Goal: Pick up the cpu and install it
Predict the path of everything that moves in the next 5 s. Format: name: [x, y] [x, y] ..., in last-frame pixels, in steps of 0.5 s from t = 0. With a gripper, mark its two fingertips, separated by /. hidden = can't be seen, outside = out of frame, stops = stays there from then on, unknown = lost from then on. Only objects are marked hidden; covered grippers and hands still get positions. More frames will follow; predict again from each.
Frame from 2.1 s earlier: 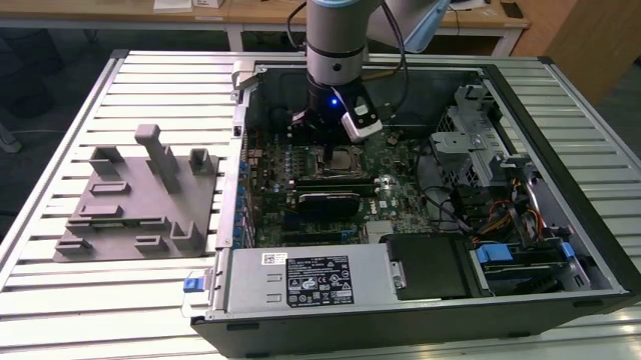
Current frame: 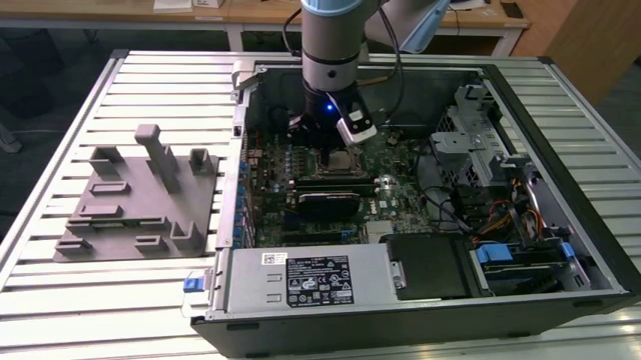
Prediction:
gripper: [325, 160]/[325, 160] [323, 161]/[323, 161] [322, 161]/[322, 161] [322, 161]/[322, 161] [322, 159]/[322, 159] [322, 156]/[322, 156] [323, 151]/[323, 151] [324, 151]/[323, 151] [328, 150]/[328, 150] [337, 150]/[337, 150] [342, 150]/[342, 150]

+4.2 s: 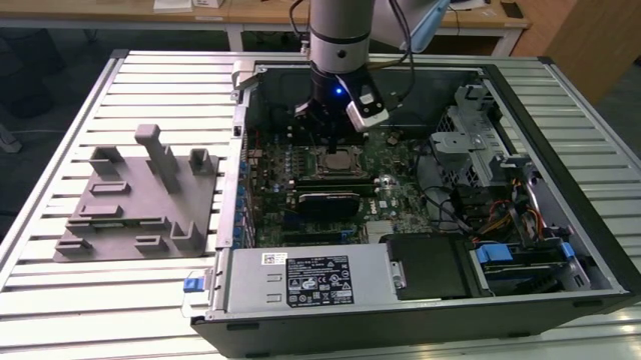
gripper: [332, 150]/[331, 150] [340, 150]/[340, 150] [342, 150]/[342, 150] [343, 147]/[343, 147] [344, 142]/[343, 142] [344, 142]/[343, 142] [344, 142]/[343, 142] [343, 142]/[343, 142] [339, 142]/[339, 142] [334, 142]/[334, 142] [329, 142]/[328, 142]

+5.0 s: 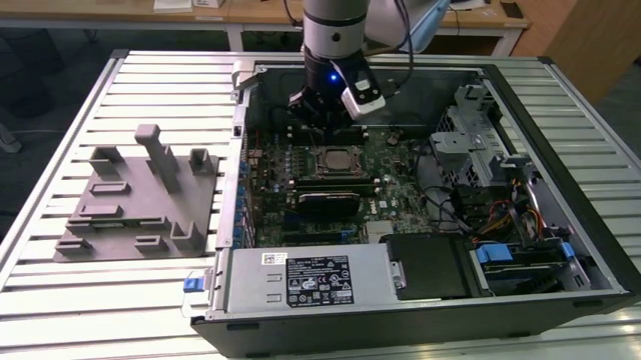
gripper: [329, 142]/[328, 142] [322, 142]/[322, 142] [316, 142]/[316, 142] [312, 142]/[311, 142] [310, 142]/[309, 142] [308, 142]/[308, 142] [306, 141]/[305, 141] [304, 139]/[303, 139] [302, 137]/[301, 137] [300, 134]/[300, 134] [299, 131]/[298, 131]

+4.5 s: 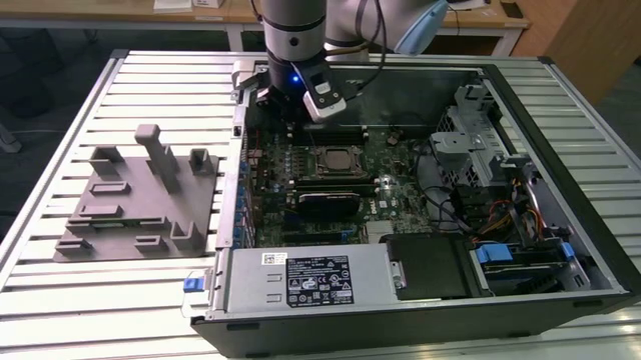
metal CPU socket lever: [311, 136] [311, 136] [311, 136] [311, 136] [311, 136] [312, 135] [317, 135] [325, 136] [330, 138] stops
gripper: [300, 134]/[300, 134] [299, 131]/[298, 131] [298, 127]/[298, 127] [298, 125]/[297, 125] [299, 125]/[298, 125] [303, 125]/[303, 125] [309, 125]/[308, 125] [315, 125]/[315, 125] [322, 125]/[322, 125] [329, 125]/[328, 125] [329, 125]/[329, 125]

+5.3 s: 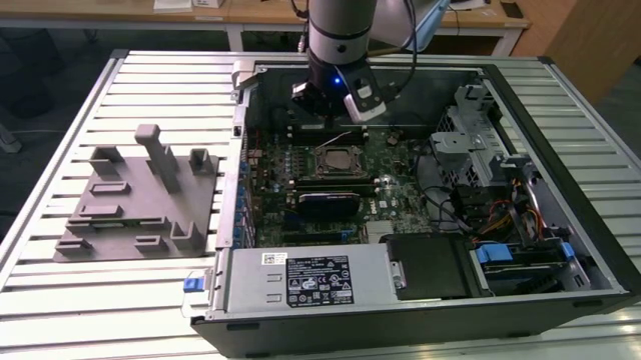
gripper: [329, 125]/[329, 125] [329, 126]/[329, 126] [329, 128]/[329, 128] [329, 129]/[329, 129] [332, 130]/[332, 130] [336, 130]/[336, 130] [339, 132]/[338, 132] stops

